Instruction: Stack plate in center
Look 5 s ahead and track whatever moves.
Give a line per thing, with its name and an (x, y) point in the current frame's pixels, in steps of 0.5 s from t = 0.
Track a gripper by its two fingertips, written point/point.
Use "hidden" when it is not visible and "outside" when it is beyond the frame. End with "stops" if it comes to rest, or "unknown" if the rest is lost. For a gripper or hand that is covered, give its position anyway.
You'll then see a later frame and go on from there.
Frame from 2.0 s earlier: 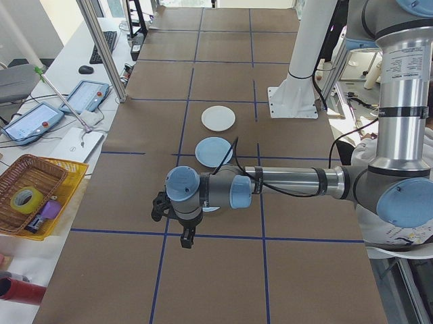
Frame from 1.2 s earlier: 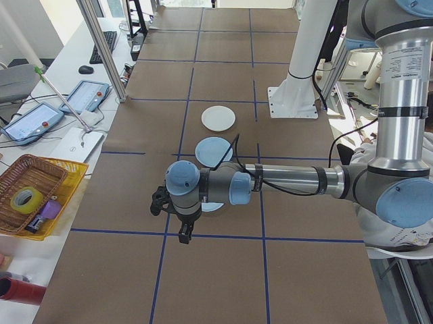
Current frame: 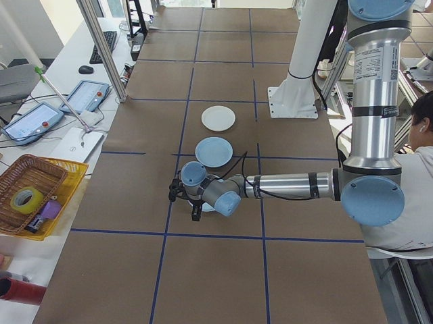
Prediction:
light blue plate: (208, 193) (208, 193) (208, 193) (208, 190) (207, 182) (209, 171) (212, 157) (214, 151) stops
black robot gripper: (195, 220)/(197, 216) (198, 220)/(200, 216) (201, 219)/(203, 215) (202, 217)/(204, 213) (201, 211)/(203, 207) (202, 200)/(204, 196) (208, 182)/(210, 178) (205, 170)/(208, 166) (196, 161)/(200, 157) (201, 143)/(206, 139) (208, 125)/(212, 121)

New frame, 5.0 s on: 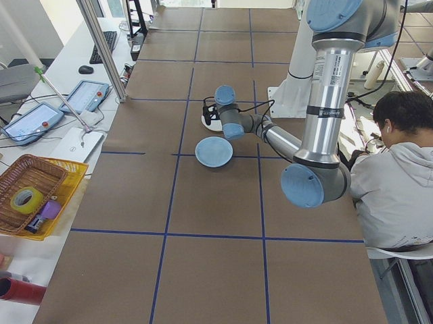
white plate: (218, 118) (218, 118) (218, 117) (219, 111) (220, 110) (219, 124) (215, 143) (214, 148) stops
black robot gripper: (208, 125)/(212, 121) (210, 126)/(214, 122) (211, 126)/(215, 122) (207, 123)/(212, 119) (203, 124)/(207, 120) (193, 141)/(198, 137) (188, 159)/(193, 155) (194, 172)/(197, 168) (202, 183)/(204, 179) (192, 204)/(195, 200) (185, 223)/(188, 219)

